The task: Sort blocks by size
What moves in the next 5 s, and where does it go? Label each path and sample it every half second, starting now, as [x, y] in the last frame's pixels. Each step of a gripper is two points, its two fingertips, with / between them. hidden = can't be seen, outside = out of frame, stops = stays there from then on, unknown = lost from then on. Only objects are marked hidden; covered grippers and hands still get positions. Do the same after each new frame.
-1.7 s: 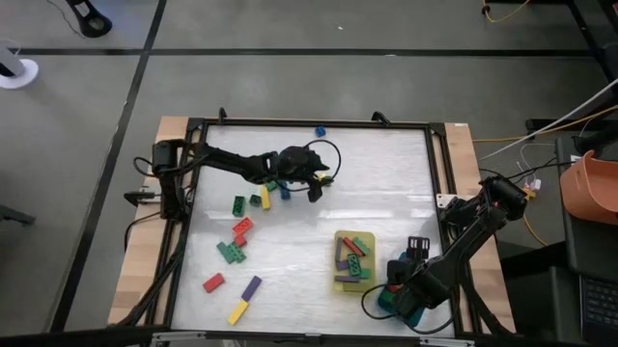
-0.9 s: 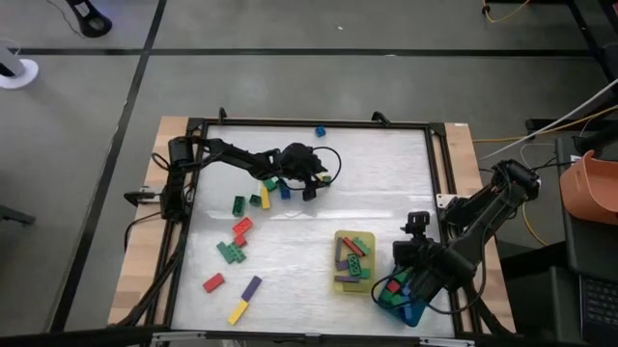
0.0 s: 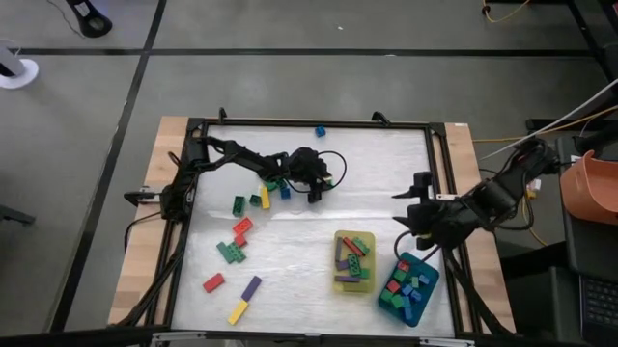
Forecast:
small green brick: hidden hidden [341, 209] [343, 211] [344, 212] [358, 226] [376, 243] [395, 261] [404, 269] stops
robot's left gripper: [331, 177]/[332, 186] [331, 183]/[332, 189] [343, 210]/[342, 215] [348, 213]/[346, 218] [348, 213]/[346, 218] [348, 213]/[346, 220] [344, 208]/[342, 216] [343, 186]/[341, 196] [337, 152]/[341, 163] [328, 136]/[335, 145] [322, 128]/[329, 136]
robot's right gripper: [393, 216]/[393, 197] [382, 215]/[379, 196] [355, 215]/[355, 197] [342, 224]/[340, 206] [339, 219]/[339, 206] [339, 215]/[339, 209] [357, 221]/[355, 214] [402, 270]/[399, 263] [410, 274]/[409, 267] [408, 272]/[407, 264] [411, 270]/[410, 261]

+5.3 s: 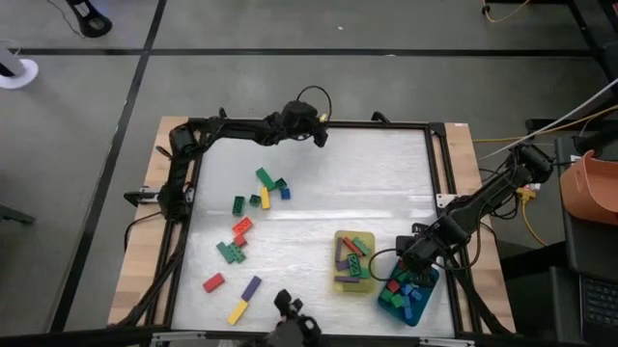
robot's left gripper: [320, 121]/[328, 128] [317, 118]/[325, 123] [317, 121]/[326, 122] [320, 126]/[328, 124] [320, 132]/[328, 128] [318, 133]/[325, 127] [316, 137]/[324, 131] [317, 131]/[325, 126] [322, 128]/[329, 123] [331, 118]/[337, 117] [307, 119]/[315, 124]
robot's right gripper: [411, 272]/[411, 258] [411, 273]/[411, 259] [411, 273]/[411, 259] [411, 273]/[411, 259] [411, 274]/[411, 259] [412, 274]/[410, 258] [412, 274]/[410, 258] [411, 273]/[410, 258] [410, 272]/[409, 257] [391, 229]/[392, 212] [355, 186]/[357, 171]

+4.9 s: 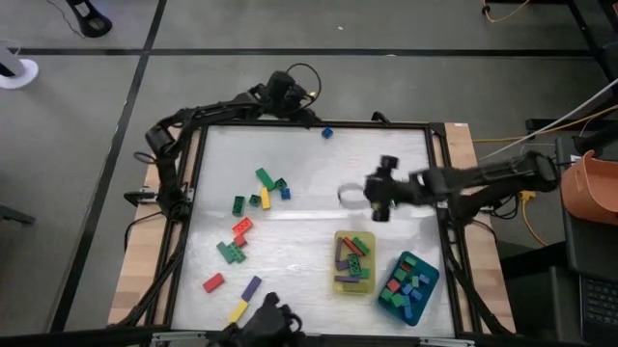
robot's left gripper: [314, 118]/[321, 121] [289, 133]/[298, 141] [303, 160]/[309, 170] [305, 173]/[311, 184] [306, 173]/[312, 184] [306, 173]/[312, 184] [306, 173]/[311, 184] [305, 173]/[311, 184] [304, 174]/[309, 187] [278, 168]/[285, 181] [264, 186]/[270, 199]
robot's right gripper: [366, 193]/[369, 177] [336, 142]/[343, 130] [331, 133]/[335, 127] [327, 130]/[328, 130] [328, 141]/[328, 141] [322, 137]/[322, 137] [325, 132]/[325, 132] [325, 152]/[325, 152] [331, 187]/[331, 187] [329, 194]/[330, 190] [328, 185]/[330, 178]

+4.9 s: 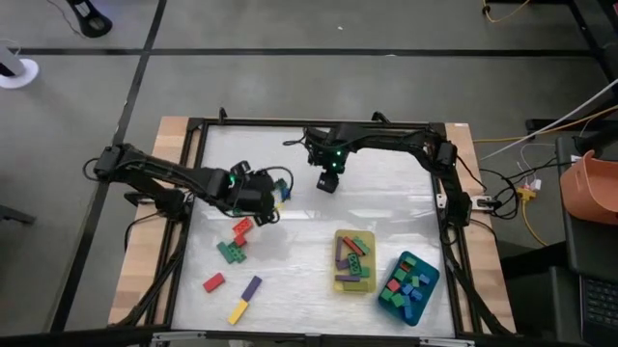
robot's left gripper: [264, 182]/[271, 195] [262, 194]/[267, 207] [263, 194]/[268, 207] [263, 194]/[268, 207] [263, 194]/[268, 207] [263, 194]/[269, 207] [263, 194]/[269, 207] [263, 194]/[268, 207] [263, 194]/[269, 207] [274, 191]/[279, 204] [275, 190]/[280, 204]
robot's right gripper: [327, 186]/[330, 179] [330, 183]/[334, 176] [329, 185]/[333, 175] [330, 191]/[336, 179] [340, 190]/[342, 184] [339, 194]/[345, 182] [336, 194]/[340, 180] [339, 193]/[341, 183] [336, 193]/[337, 185] [347, 221]/[347, 212] [390, 254]/[391, 243]

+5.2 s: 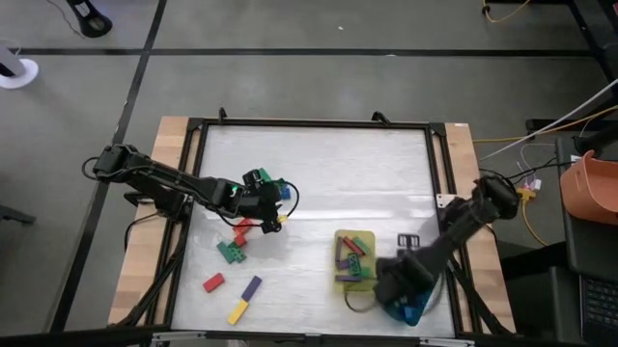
robot's right gripper: [404, 274]/[404, 262] [415, 290]/[415, 278] [413, 290]/[413, 277] [412, 289]/[413, 277] [417, 283]/[420, 272] [408, 292]/[411, 281] [400, 295]/[403, 283] [398, 295]/[402, 280] [387, 286]/[394, 264] [381, 247]/[383, 223] [380, 213]/[378, 191]

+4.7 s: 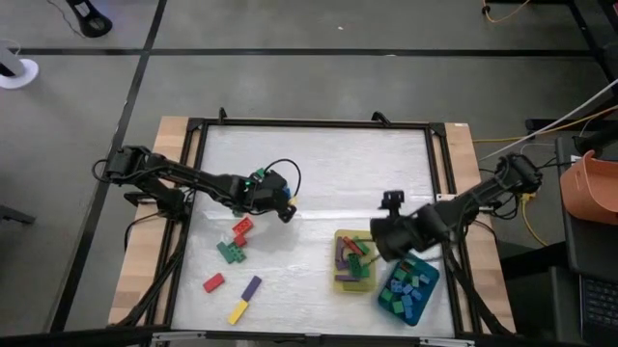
small blue brick: [285, 193] hidden hidden hidden hidden [351, 222] [372, 258] [389, 290] [388, 292] stops
robot's left gripper: [281, 190]/[290, 199] [278, 185]/[290, 188] [281, 193]/[293, 194] [279, 196]/[291, 197] [290, 198]/[296, 200] [347, 218]/[349, 222] [389, 268]/[388, 277] [395, 290]/[392, 300] [396, 284]/[392, 299] [367, 252]/[365, 263] [297, 194]/[300, 204]
robot's right gripper: [379, 233]/[379, 210] [379, 207]/[377, 185] [379, 208]/[377, 186] [379, 211]/[376, 189] [391, 210]/[390, 187] [383, 210]/[386, 188] [381, 204]/[384, 182] [380, 206]/[384, 184] [380, 206]/[384, 184] [379, 212]/[381, 190] [376, 220]/[376, 198]

